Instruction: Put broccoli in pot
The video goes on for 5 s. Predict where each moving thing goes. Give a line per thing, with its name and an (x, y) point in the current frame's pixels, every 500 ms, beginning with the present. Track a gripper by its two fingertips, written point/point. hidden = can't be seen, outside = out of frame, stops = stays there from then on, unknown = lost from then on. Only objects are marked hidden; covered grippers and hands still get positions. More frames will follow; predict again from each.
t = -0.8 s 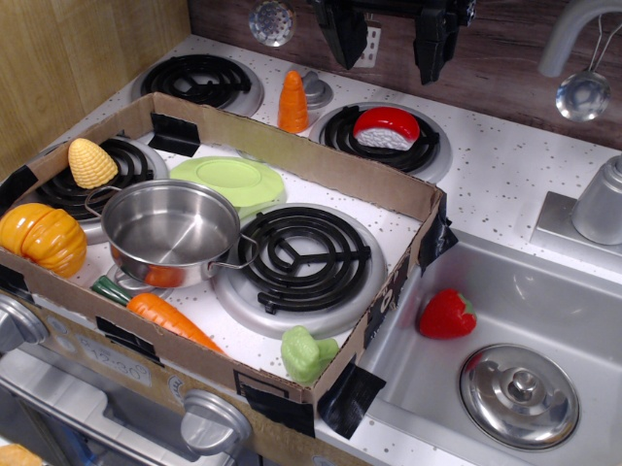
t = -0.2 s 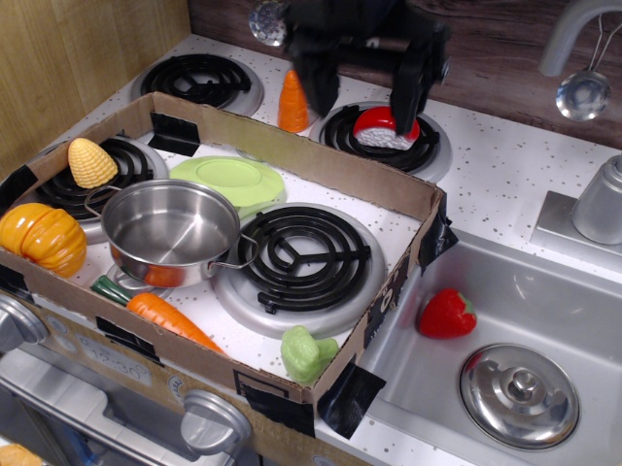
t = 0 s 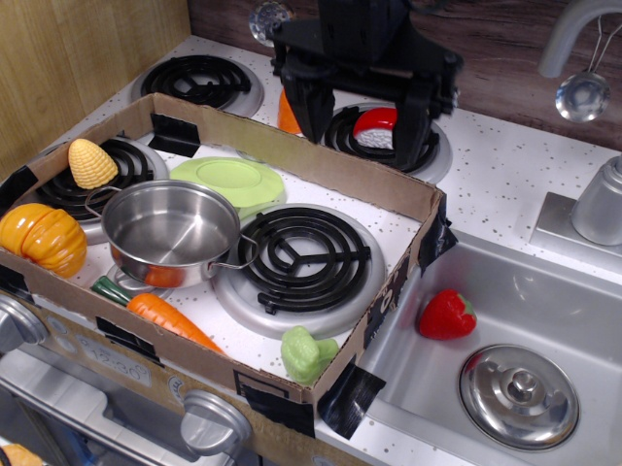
green toy broccoli: (307, 354) (307, 354) (307, 354) (307, 354) (307, 354) (307, 354) (307, 354) (307, 355) (306, 356) (302, 291) (295, 182)
black robot gripper: (314, 143)/(403, 167) (275, 202)/(376, 228) (251, 229)/(346, 255) (230, 266)/(320, 291) (222, 301)/(308, 323) (238, 311)/(318, 332) (258, 320)/(336, 343) (262, 336)/(330, 354) (266, 352)/(324, 365) (264, 290)/(318, 304) (260, 176)/(311, 195)

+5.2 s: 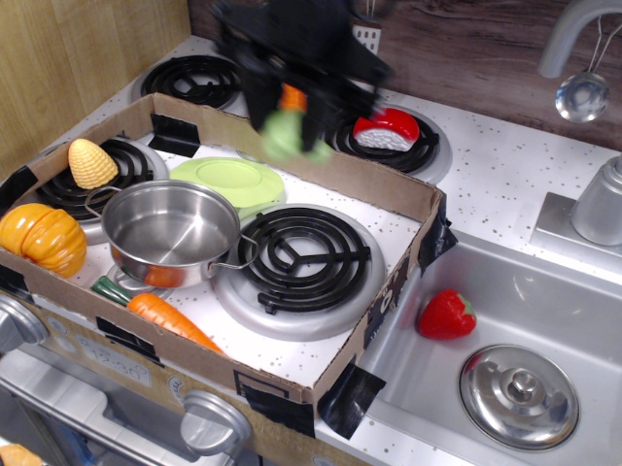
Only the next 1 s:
green toy broccoli: (292, 139) (193, 146) (188, 236)
black robot gripper: (258, 131)/(308, 151) (159, 141)/(204, 158) (134, 154)/(205, 177)

